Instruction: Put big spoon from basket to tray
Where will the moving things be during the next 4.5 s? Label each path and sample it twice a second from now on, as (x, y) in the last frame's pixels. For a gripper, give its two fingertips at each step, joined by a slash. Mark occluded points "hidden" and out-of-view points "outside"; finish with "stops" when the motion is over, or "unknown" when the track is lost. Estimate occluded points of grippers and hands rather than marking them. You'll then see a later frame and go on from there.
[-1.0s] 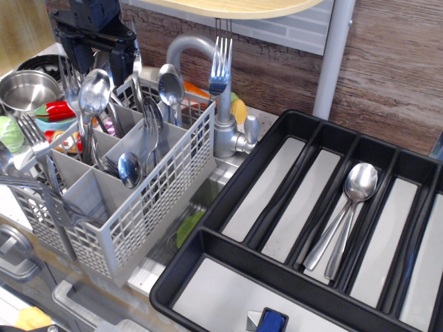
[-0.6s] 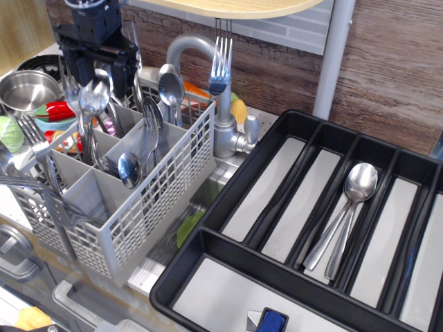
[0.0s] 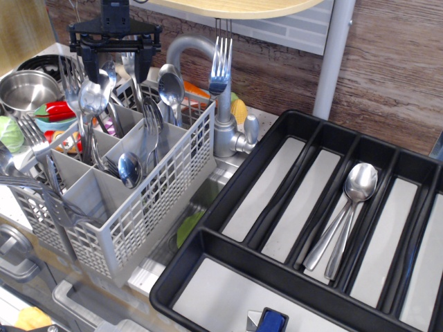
big silver spoon: (90, 127) (91, 127) (90, 127) (89, 127) (80, 127) (111, 37) (208, 12) (270, 90) (331, 167) (309, 185)
black robot gripper: (94, 82)/(141, 82) (88, 95)/(130, 93) (82, 103)/(110, 100) (79, 101)/(100, 99) (46, 90)/(59, 89) outside outside outside (309, 111)/(325, 112) (288, 136)/(303, 138)

